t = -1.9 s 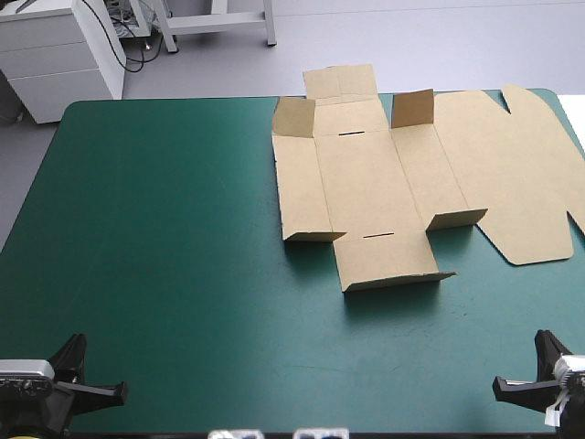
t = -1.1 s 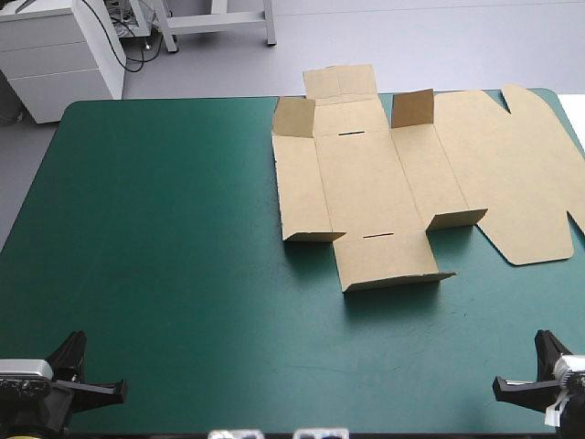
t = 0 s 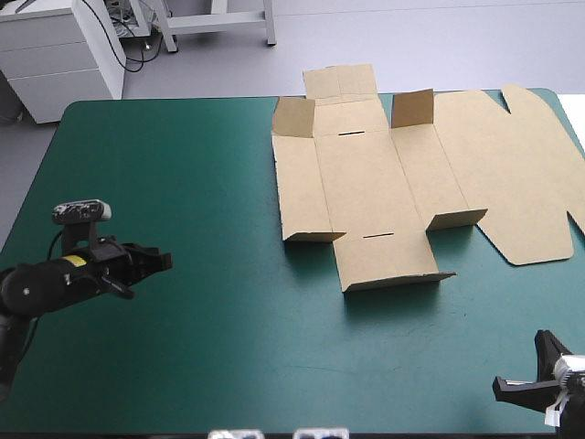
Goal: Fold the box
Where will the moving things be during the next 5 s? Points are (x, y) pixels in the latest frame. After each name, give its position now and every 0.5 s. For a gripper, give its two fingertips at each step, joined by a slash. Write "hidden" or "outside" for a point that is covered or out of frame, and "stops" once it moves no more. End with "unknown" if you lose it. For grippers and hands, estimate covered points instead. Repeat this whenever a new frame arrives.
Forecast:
brown cardboard box: (426, 174) (426, 174) (426, 174) (426, 174) (426, 174) (426, 174) (426, 174) (427, 174) (429, 178) (409, 192) (373, 217)
left gripper: (158, 250)/(172, 261) (201, 226)/(204, 243) (215, 220)/(207, 230) (243, 216)/(230, 228) (271, 212)/(253, 226) (294, 199)/(278, 215) (316, 202)/(302, 217) (314, 208)/(310, 213) (312, 214)/(308, 218) (277, 198)/(273, 201) (250, 189)/(245, 192)

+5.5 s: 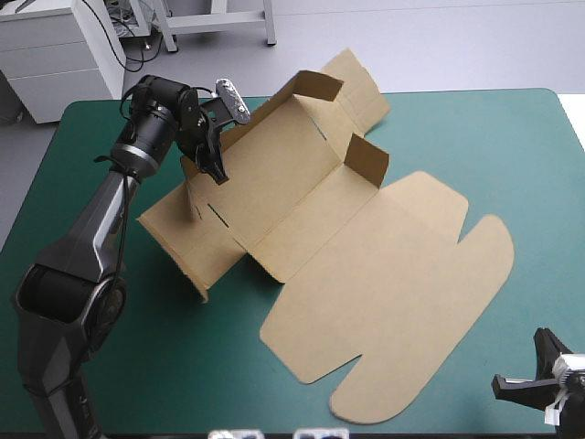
brown cardboard box: (340, 240) (347, 252) (353, 265) (345, 276) (332, 287) (334, 293) (329, 294) (331, 294) (331, 294) (331, 294) (325, 294)
left gripper: (225, 181)/(220, 183) (244, 169)/(240, 168) (263, 156)/(260, 152) (261, 159)/(259, 158) (253, 165)/(254, 169) (253, 172)/(254, 179) (266, 177)/(266, 183) (264, 176)/(264, 182) stops
right gripper: (538, 329)/(547, 329) (538, 329)/(547, 329) (538, 329)/(547, 329) (538, 329)/(547, 329) (538, 329)/(547, 329) (538, 329)/(547, 329) (538, 329)/(547, 329) (540, 307)/(549, 307) (486, 224)/(491, 221) (431, 140)/(432, 133) (423, 152)/(423, 145)

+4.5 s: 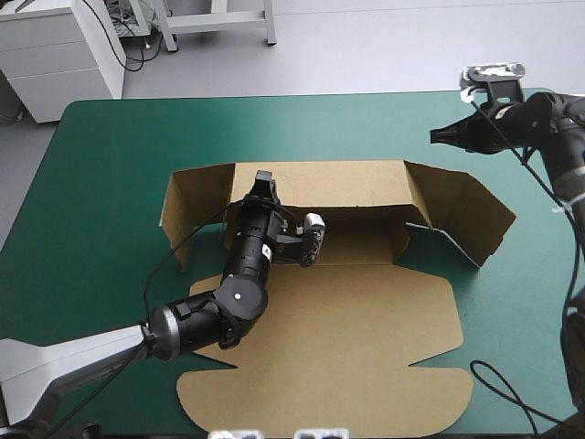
brown cardboard box: (331, 294) (325, 294) (319, 293) (311, 294) (301, 296) (292, 297) (287, 297) stops
right gripper: (431, 140)/(431, 133) (423, 152)/(423, 145) (416, 165)/(414, 158) (408, 191)/(406, 184) (400, 220)/(399, 213) (392, 248)/(391, 241) (400, 246)/(398, 239) (407, 245)/(405, 237) (412, 247)/(410, 238) (414, 255)/(412, 246) (415, 263)/(414, 254)

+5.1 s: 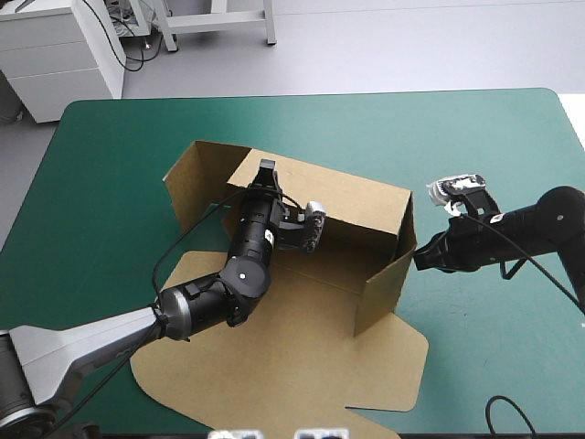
brown cardboard box: (283, 297) (283, 297) (283, 297) (283, 297) (283, 297) (291, 293) (301, 293) (301, 293) (305, 285) (312, 277) (317, 278)
left gripper: (268, 166)/(267, 172) (268, 166)/(267, 172) (268, 166)/(267, 172) (268, 166)/(267, 172) (268, 166)/(267, 172) (273, 159)/(272, 166) (280, 158)/(279, 166) (281, 154)/(278, 175) (287, 155)/(282, 187) (275, 168)/(274, 204) (241, 188)/(250, 224)
right gripper: (416, 265)/(414, 256) (398, 279)/(396, 272) (378, 282)/(377, 275) (358, 277)/(357, 270) (367, 254)/(376, 248) (381, 247)/(394, 243) (399, 242)/(411, 238) (398, 238)/(409, 235) (390, 219)/(401, 216) (386, 202)/(396, 199) (389, 200)/(399, 197)

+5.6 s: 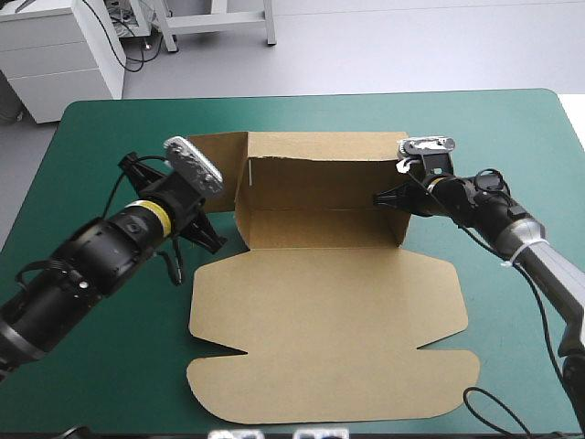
brown cardboard box: (324, 279) (324, 280) (326, 283) (335, 309) (340, 308) (341, 301) (339, 291) (338, 281) (337, 273) (336, 266) (339, 243)
left gripper: (203, 210)/(222, 247) (151, 207)/(164, 242) (110, 207)/(123, 225) (111, 199)/(126, 219) (111, 200)/(127, 221) (112, 201)/(127, 222) (114, 202)/(128, 223) (115, 203)/(129, 225) (116, 204)/(129, 225) (116, 204)/(129, 225) (112, 200)/(127, 220)
right gripper: (392, 198)/(401, 196) (392, 198)/(401, 196) (394, 200)/(403, 197) (417, 221)/(426, 219) (412, 213)/(421, 212) (405, 207)/(416, 204) (397, 201)/(413, 197) (390, 195)/(409, 189) (390, 193)/(407, 187) (395, 192)/(406, 189) (408, 171)/(415, 168)

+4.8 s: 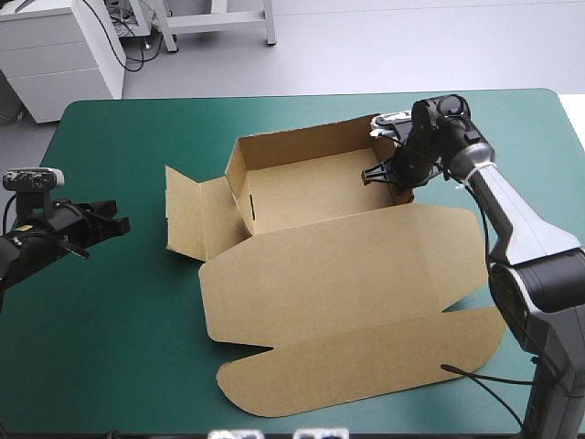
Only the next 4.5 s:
brown cardboard box: (335, 262) (348, 221) (326, 212) (317, 224) (327, 232) (326, 232) (325, 232) (326, 233) (330, 235) (332, 236)
left gripper: (116, 204)/(129, 225) (114, 202)/(128, 215) (130, 205)/(137, 214) (160, 198)/(163, 206) (183, 189)/(184, 196) (187, 185)/(188, 192) (191, 182)/(192, 189) (196, 176)/(197, 182) (205, 165)/(206, 171) (207, 160)/(209, 166)
right gripper: (398, 192)/(406, 189) (432, 150)/(439, 147) (426, 140)/(433, 137) (402, 150)/(409, 146) (392, 157)/(400, 153) (391, 158)/(398, 154) (389, 159)/(397, 155) (389, 160)/(397, 156) stops

